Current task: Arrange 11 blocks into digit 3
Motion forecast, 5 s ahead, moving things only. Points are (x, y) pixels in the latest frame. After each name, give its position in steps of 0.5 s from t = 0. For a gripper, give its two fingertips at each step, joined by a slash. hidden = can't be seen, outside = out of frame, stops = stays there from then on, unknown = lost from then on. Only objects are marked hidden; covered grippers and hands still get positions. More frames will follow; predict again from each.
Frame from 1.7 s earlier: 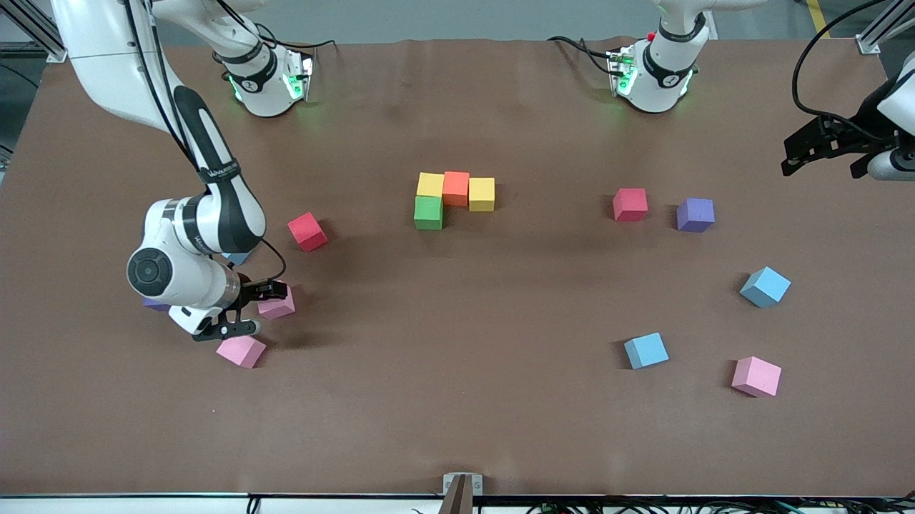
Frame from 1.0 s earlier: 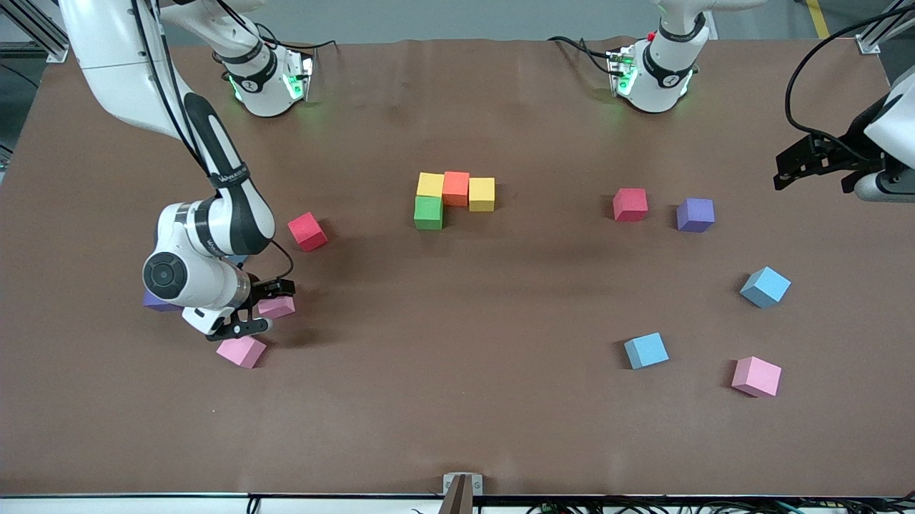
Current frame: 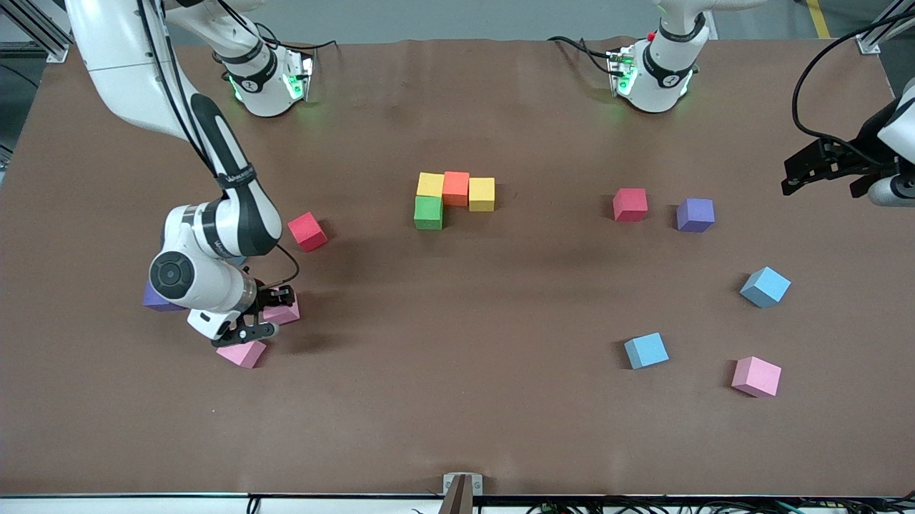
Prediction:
pink block: (280, 307) (362, 270) (428, 239) (430, 241) (427, 244) stops
robot's left gripper: (784, 190)/(850, 190) (792, 190)/(860, 189) (791, 191)/(858, 190) (794, 193)/(861, 192) (792, 197)/(858, 196) (790, 200)/(855, 199) (793, 203)/(858, 201) (792, 203)/(858, 201) (780, 220)/(845, 220) (777, 228)/(840, 228) (774, 233)/(837, 232)
robot's right gripper: (266, 308)/(288, 303) (352, 290)/(372, 283) (419, 240)/(439, 237) (417, 239)/(437, 238) stops

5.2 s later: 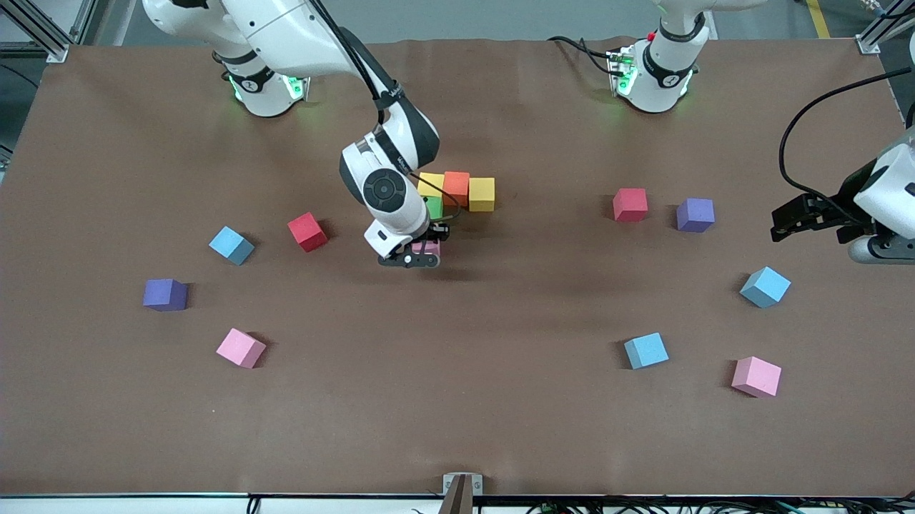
robot's left gripper: (774, 235)/(837, 235) (775, 240)/(838, 240) (779, 246)/(842, 245) (780, 248)/(843, 247) (775, 252)/(837, 251) (779, 252)/(841, 251) (791, 253)/(853, 249) (797, 253)/(859, 246) (825, 244)/(889, 235) (829, 242)/(893, 233) (832, 236)/(895, 225)

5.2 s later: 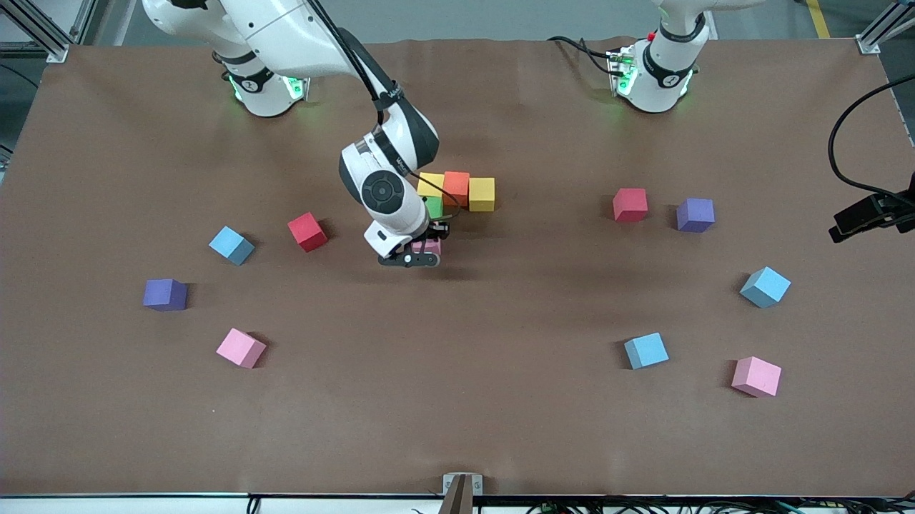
robot's left gripper: (835, 235)/(899, 224) (835, 234)/(898, 223) (835, 233)/(899, 222) (843, 232)/(907, 219) (858, 225)/outside (867, 211)/outside (874, 205)/outside stops
robot's right gripper: (416, 238)/(435, 238) (403, 233)/(439, 233) (413, 231)/(451, 232) (325, 267)/(363, 278) (246, 297)/(284, 307) (203, 320)/(242, 328) (207, 325)/(243, 337) (218, 338)/(251, 355) (223, 341)/(255, 359) (213, 346)/(247, 364) (213, 344)/(246, 362)

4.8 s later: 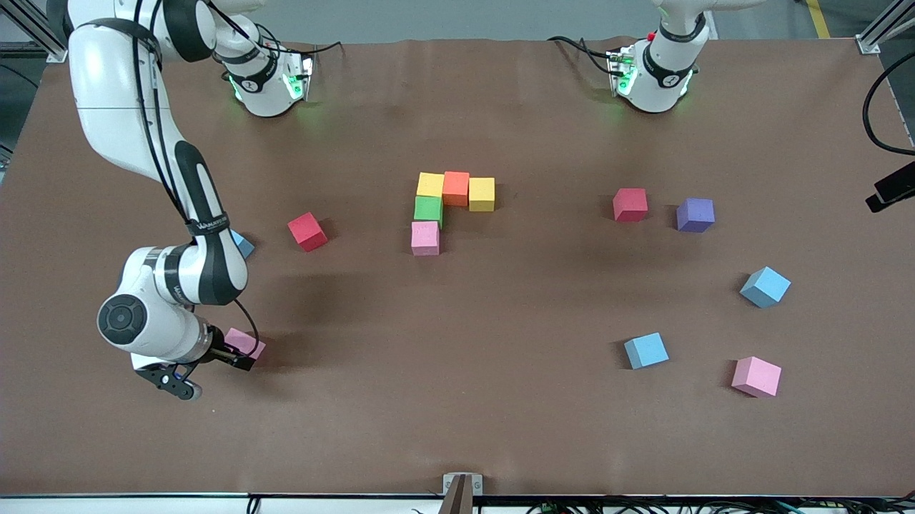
pink block: (242, 348) (242, 348) (242, 349) (255, 346) (311, 323) (388, 296) (418, 289) (424, 281) stops
robot's right gripper: (213, 344)/(246, 362) (216, 342)/(249, 360) (225, 344)/(248, 356) (233, 348)/(253, 358) (299, 322)/(323, 327) (373, 293)/(398, 294) (407, 289)/(430, 290) (410, 280)/(432, 280) stops

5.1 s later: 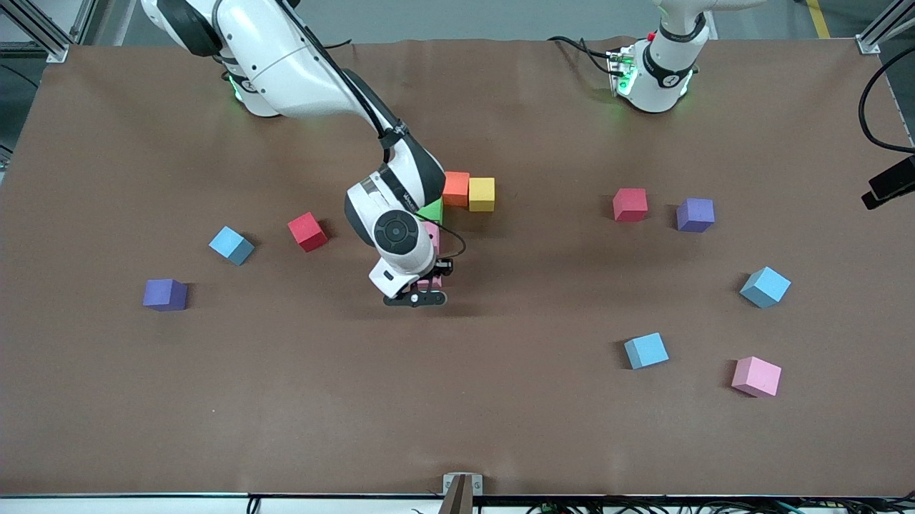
robot's left gripper: (869, 202)/outside (868, 204)/outside (886, 206)/outside (894, 206)/outside outside outside stops

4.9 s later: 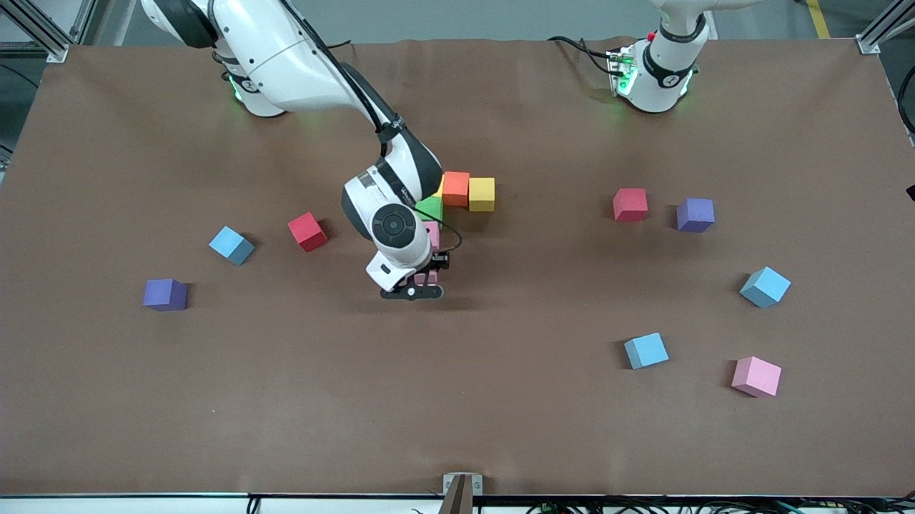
robot's right gripper: (406, 269)/(435, 268) (403, 267)/(439, 267) (403, 256)/(443, 257) (323, 268)/(364, 277) (286, 259)/(328, 260) (290, 235)/(331, 229) (293, 231)/(329, 217) (294, 233)/(327, 216) (291, 235)/(325, 218) (288, 237)/(322, 220) (277, 240)/(311, 222)

